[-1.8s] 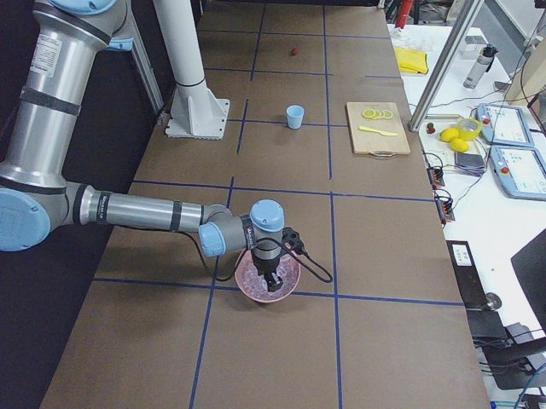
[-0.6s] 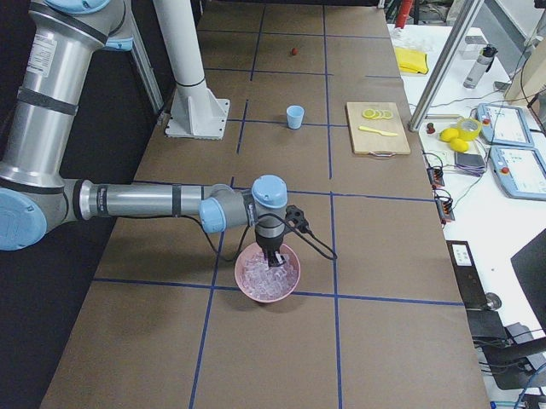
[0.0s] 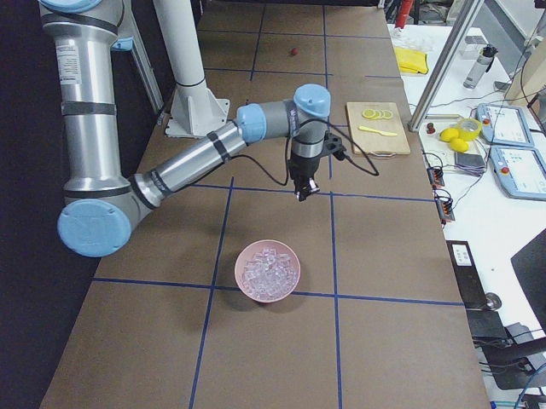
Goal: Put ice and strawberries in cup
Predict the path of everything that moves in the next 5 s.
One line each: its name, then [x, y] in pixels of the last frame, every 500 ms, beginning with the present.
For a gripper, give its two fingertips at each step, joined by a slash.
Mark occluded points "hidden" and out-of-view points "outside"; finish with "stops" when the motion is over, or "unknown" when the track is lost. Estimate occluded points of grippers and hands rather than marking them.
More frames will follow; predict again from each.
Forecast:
clear ice cube: [300, 199] [299, 163] [297, 127] [296, 101] [295, 105] [294, 107] hidden hidden hidden hidden hidden
robot's left gripper: outside outside outside outside outside outside outside outside [305, 1]/[305, 8] [300, 20]/[301, 27] [297, 35]/[297, 42]
robot's right gripper: [300, 192]/[303, 197] [314, 131]/[316, 136] [301, 105]/[302, 108] [295, 98]/[295, 101] [293, 102]/[294, 105] [292, 104]/[293, 107] [291, 98]/[294, 109] [303, 91]/[306, 104] [314, 98]/[318, 113] [321, 115]/[327, 132] [325, 146]/[335, 164]

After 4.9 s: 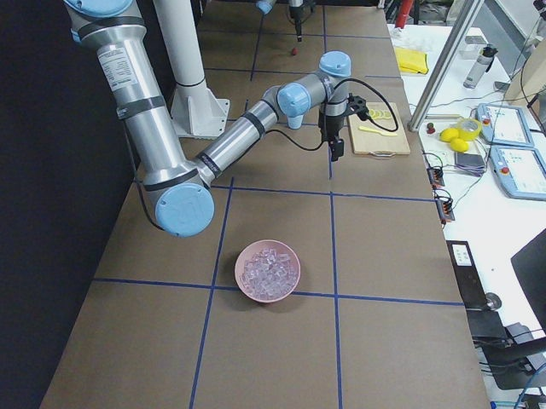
red strawberry: [293, 51] [293, 51] [293, 51] [293, 51] [293, 51] [294, 51] [296, 52] [302, 58] [309, 64] [307, 77] [303, 90]
robot's left gripper: [297, 34]/[297, 41] [295, 41]/[295, 49] [293, 46]/[293, 54] [293, 48]/[293, 55] [293, 49]/[293, 55] [293, 50]/[293, 53] [294, 49]/[294, 51] [304, 48]/[305, 50] [308, 59]/[309, 62] [306, 78]/[308, 81] [299, 92]/[300, 96]
robot's right gripper: [325, 142]/[334, 160] [326, 169]/[338, 189] [329, 182]/[340, 204] [329, 185]/[340, 207] [329, 185]/[340, 207] [328, 185]/[339, 208] [326, 191]/[336, 215] [333, 227]/[342, 254] [326, 261]/[334, 292] [314, 269]/[321, 301] [312, 264]/[315, 296]

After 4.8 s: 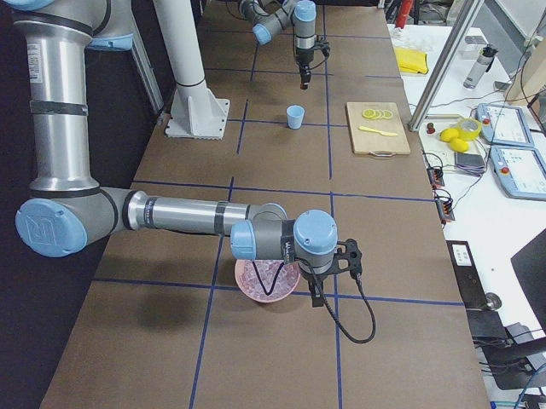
red strawberry: [305, 87] [301, 96] [297, 105] hidden hidden hidden hidden hidden hidden hidden hidden
robot's left gripper: [302, 86]/[304, 89] [295, 100]/[296, 104] [294, 105]/[295, 109] [293, 100]/[296, 109] [301, 89]/[305, 99] [317, 59]/[319, 70] [327, 31]/[325, 41] [327, 5]/[324, 14] outside outside outside

